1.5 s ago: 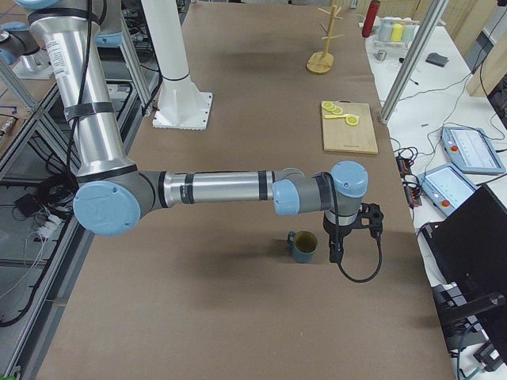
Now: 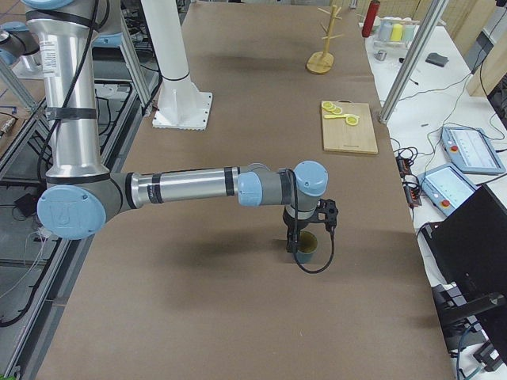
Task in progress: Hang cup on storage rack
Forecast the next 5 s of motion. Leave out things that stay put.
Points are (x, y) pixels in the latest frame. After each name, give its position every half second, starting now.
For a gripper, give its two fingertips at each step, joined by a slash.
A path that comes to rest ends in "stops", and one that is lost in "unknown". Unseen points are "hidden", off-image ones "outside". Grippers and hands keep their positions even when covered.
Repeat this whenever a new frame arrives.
dark blue cup: (303, 246) (303, 246) (303, 246) (303, 227) (304, 201) (305, 176) (288, 141) (270, 106) (268, 105) stops
robot's left gripper: outside outside outside outside outside outside outside outside outside outside outside/(286, 1)
robot's right gripper: (292, 223)/(292, 248) (306, 231)/(307, 255) (311, 242)/(313, 266) (308, 246)/(309, 267) (310, 243)/(310, 247) (308, 187)/(307, 188) (289, 133)/(289, 134) (271, 109)/(271, 109) (265, 106)/(266, 106) (266, 106)/(266, 108) (270, 95)/(270, 107)

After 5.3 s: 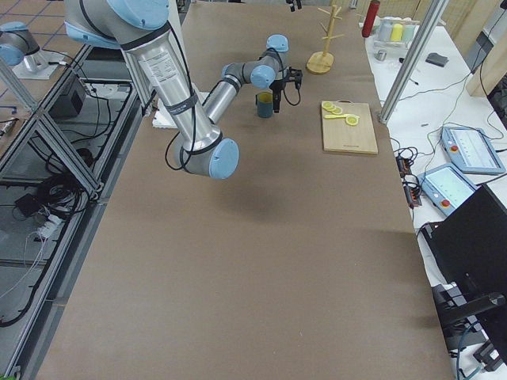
dark blue cup: (265, 104) (265, 104) (265, 104) (265, 104) (265, 104) (265, 104) (265, 104) (265, 104) (265, 104) (274, 99) (290, 90)
robot's left gripper: (297, 11)/(290, 13) (295, 34)/(286, 35) (284, 47)/(275, 49) (263, 62)/(253, 67) (256, 78)/(245, 84) (256, 84)/(245, 91) (256, 89)/(245, 95) (260, 91)/(250, 97) (262, 91)/(254, 96) (261, 94)/(257, 96) (273, 87)/(271, 88)
robot's right gripper: (281, 102)/(280, 116) (299, 126)/(301, 141) (317, 151)/(321, 168) (327, 163)/(331, 181) (328, 167)/(333, 186) stops

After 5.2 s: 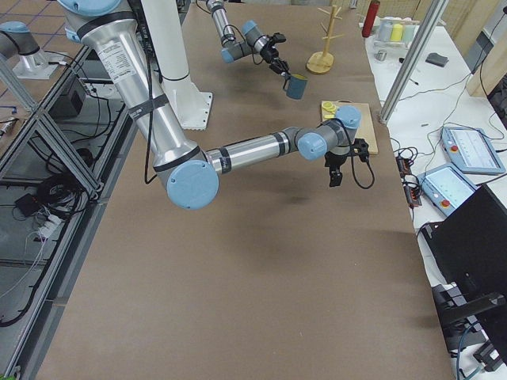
dark blue cup: (295, 86) (318, 64) (340, 42) (346, 32) (351, 22) (348, 20) (344, 20) (342, 22) (341, 23) stops
robot's left gripper: (285, 78)/(283, 79) (312, 50)/(312, 48) (334, 30)/(336, 27) (341, 21)/(344, 17) (341, 15)/(344, 11) (335, 13)/(337, 9) (330, 14)/(333, 11) (327, 16)/(330, 12) (324, 17)/(327, 13) (317, 17)/(325, 7) (310, 12)/outside

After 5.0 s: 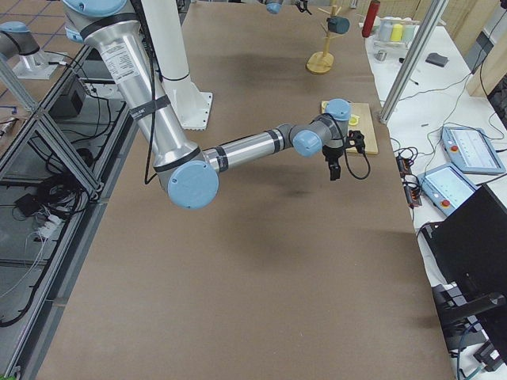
robot's left gripper: (309, 11)/outside (301, 11)/(309, 1) (308, 2)/outside outside outside outside outside/(281, 3) stops
robot's right gripper: (328, 161)/(333, 179) (328, 162)/(333, 180) (330, 163)/(335, 180) (333, 166)/(338, 183) (338, 175)/(345, 193) (337, 200)/(344, 222) (322, 225)/(331, 250) (306, 234)/(314, 260) (297, 236)/(305, 262) (296, 236)/(304, 262) (294, 238)/(301, 264)

